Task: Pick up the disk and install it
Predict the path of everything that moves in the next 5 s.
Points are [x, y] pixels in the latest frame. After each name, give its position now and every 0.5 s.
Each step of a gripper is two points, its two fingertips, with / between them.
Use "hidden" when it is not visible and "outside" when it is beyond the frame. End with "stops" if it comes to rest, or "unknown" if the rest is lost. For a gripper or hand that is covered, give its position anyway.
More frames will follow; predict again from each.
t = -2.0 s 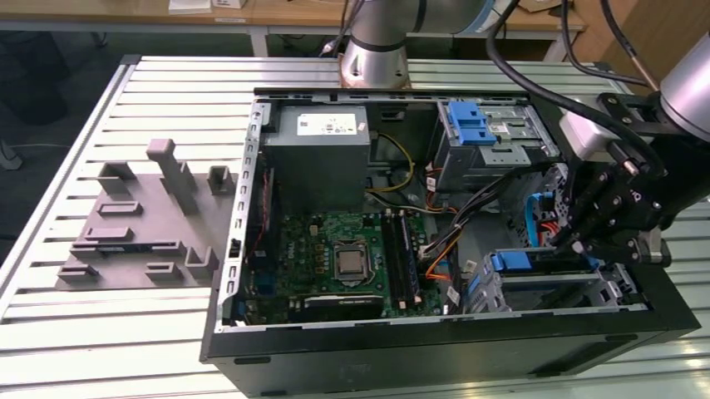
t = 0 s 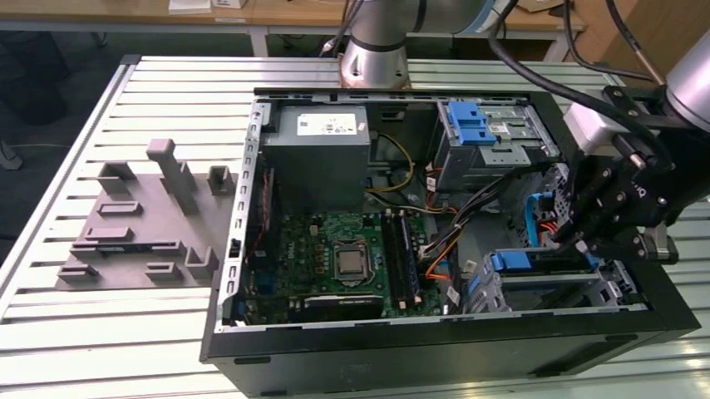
gripper: [564, 240]/[569, 252] [566, 238]/[571, 249] [569, 243]/[569, 243] [569, 243]/[569, 243] [569, 243]/[569, 243] [569, 243]/[569, 243] [564, 243]/[564, 244] [563, 241]/[563, 242] [567, 233]/[568, 234] [559, 234]/[559, 234] [556, 233]/[556, 234]

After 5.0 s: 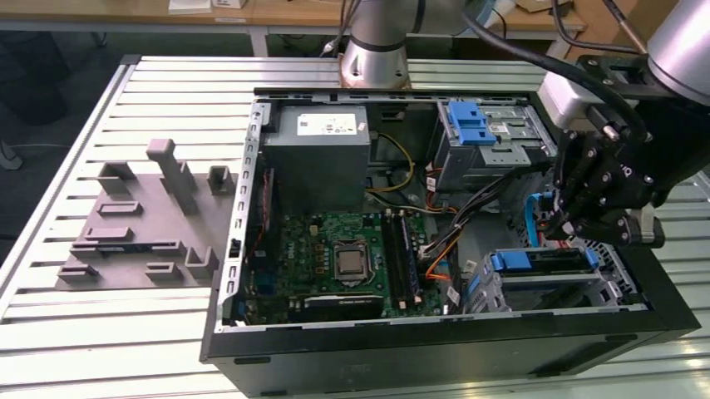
gripper: [556, 233]/[556, 234] [560, 227]/[560, 227] [564, 220]/[564, 220] [565, 214]/[565, 215] [557, 212]/[558, 213] [551, 203]/[551, 203] [548, 194]/[548, 195] [547, 191]/[547, 191] [546, 190]/[546, 191] [544, 187]/[546, 194] [541, 185]/[546, 197]

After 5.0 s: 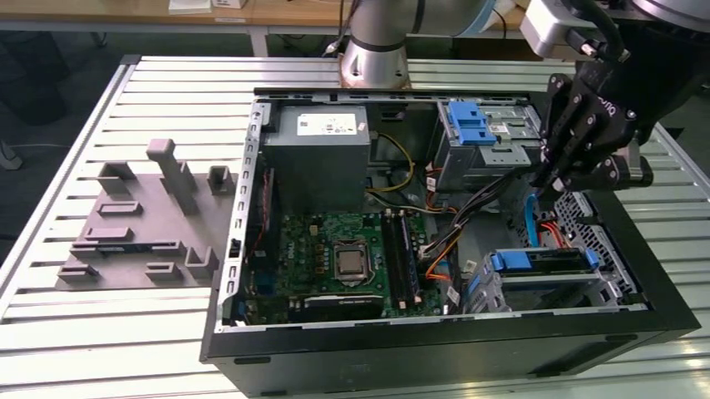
gripper: [541, 185]/[546, 197] [540, 187]/[545, 199] [538, 192]/[543, 204] [538, 199]/[540, 204] [539, 205]/[540, 206] [541, 210]/[542, 211] [542, 213]/[545, 219] [543, 215]/[546, 222] [541, 214]/[548, 226] [542, 217]/[547, 226] [546, 220]/[548, 224]

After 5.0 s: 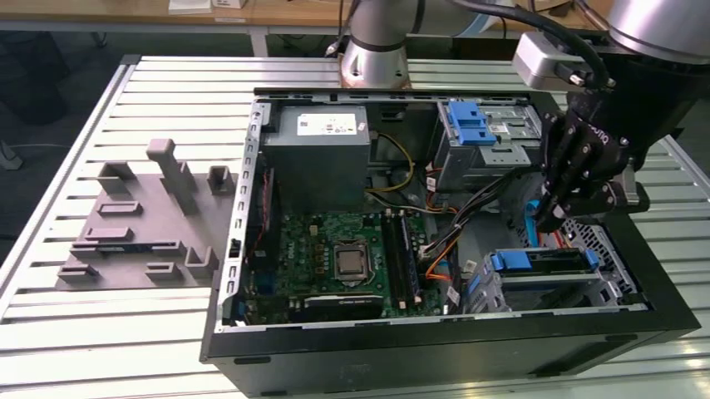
gripper: [546, 220]/[548, 224] [549, 221]/[551, 226] [547, 228]/[550, 233] [547, 230]/[549, 234] [547, 230]/[549, 235] [546, 235]/[548, 240] [547, 238]/[549, 243] stops

